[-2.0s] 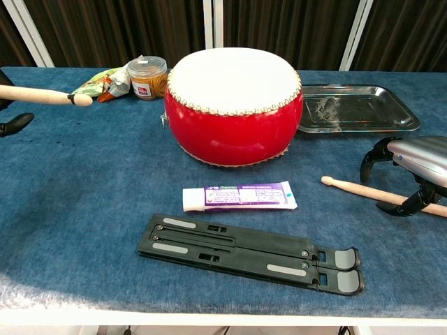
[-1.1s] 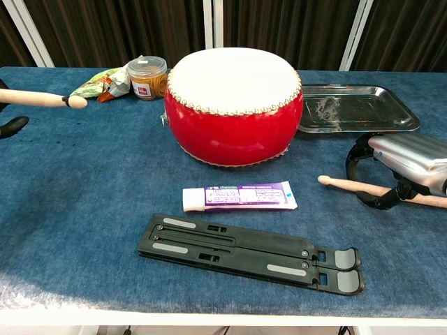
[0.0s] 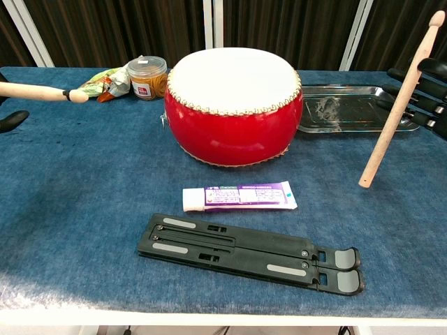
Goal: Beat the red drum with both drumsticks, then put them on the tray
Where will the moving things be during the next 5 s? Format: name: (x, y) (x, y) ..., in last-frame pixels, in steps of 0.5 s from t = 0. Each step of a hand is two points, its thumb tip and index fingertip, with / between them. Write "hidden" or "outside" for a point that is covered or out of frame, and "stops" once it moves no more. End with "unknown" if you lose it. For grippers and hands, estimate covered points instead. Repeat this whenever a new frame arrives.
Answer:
plain wooden drumstick: (402, 100) (397, 105) (405, 117) (407, 124) (397, 112) (357, 115) (374, 105) (366, 33) (330, 36) (320, 9) (295, 3)
wooden drumstick with black band: (25, 91) (23, 98) (22, 98) (23, 98) (22, 102) (22, 102) (31, 88) (103, 54) (142, 37) (145, 45) (159, 58)
left robot hand: (27, 113)/(6, 97) (25, 119)/(4, 103) (24, 120)/(4, 103) (26, 119)/(5, 103) (25, 124)/(5, 107) (26, 124)/(5, 107) (39, 108)/(19, 92) (106, 80)/(96, 61) (137, 63)/(131, 44) (140, 68)/(134, 50) (150, 82)/(149, 65)
right robot hand: (420, 66)/(389, 72) (409, 66)/(379, 71) (394, 87)/(379, 98) (369, 117)/(362, 124) (339, 136)/(352, 131) (335, 151)/(331, 137) (384, 138)/(370, 119) (392, 58)/(371, 43) (353, 54)/(328, 35) (353, 26)/(331, 13) (338, 14)/(323, 3)

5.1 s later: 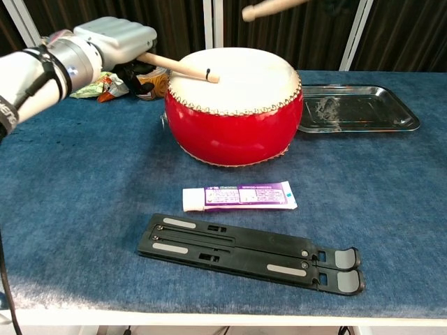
plain wooden drumstick: (290, 2) (306, 11) (309, 19) (300, 8) (340, 39) (391, 59) (351, 90) (342, 112) stops
wooden drumstick with black band: (162, 61) (156, 38) (156, 33) (158, 47) (126, 5) (113, 16) (109, 15) (129, 15) (160, 18) (187, 15) (202, 10)
left robot hand: (153, 86)/(152, 68) (145, 63)/(143, 46) (143, 62)/(142, 43) (148, 71)/(146, 52) (120, 32)/(112, 12) (109, 43)/(100, 23) (105, 43)/(97, 22) (124, 43)/(117, 23) (152, 47)/(146, 26) (175, 43)/(171, 22) (189, 37)/(188, 17)
right robot hand: (334, 13)/(321, 1) (335, 29)/(320, 14) (334, 38)/(320, 23) (334, 23)/(319, 13) (362, 58)/(347, 45) (416, 76)/(402, 61) (363, 107)/(352, 87) (358, 91)/(347, 71) (368, 49)/(357, 33) (320, 8)/(328, 1) (245, 14)/(274, 9)

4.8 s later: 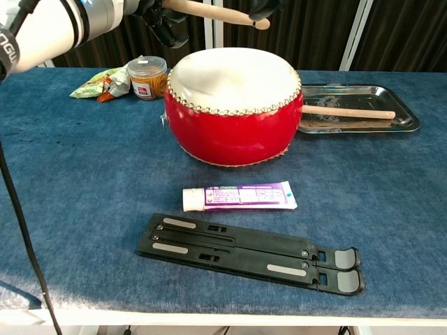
wooden drumstick with black band: (200, 10) (206, 11) (213, 11) (219, 12) (220, 13) (218, 12) (226, 14) (280, 4) (366, 29) (383, 81) (369, 109)
left robot hand: (187, 38)/(186, 17) (192, 37)/(191, 17) (199, 35)/(199, 16) (205, 35)/(205, 16) (206, 36)/(207, 16) (204, 36)/(204, 16) (192, 55)/(205, 23) (157, 45)/(159, 8) (102, 43)/(95, 5) (50, 60)/(48, 15) (27, 74)/(27, 18)
right robot hand: (251, 17)/(277, 7) (232, 9)/(269, 12) (231, 17)/(258, 9) (226, 16)/(249, 7) (224, 14)/(247, 7) (224, 12)/(247, 6) (239, 15)/(263, 10) (297, 7)/(317, 4) (380, 29)/(394, 24) (396, 81)/(388, 71) (385, 109)/(379, 102)

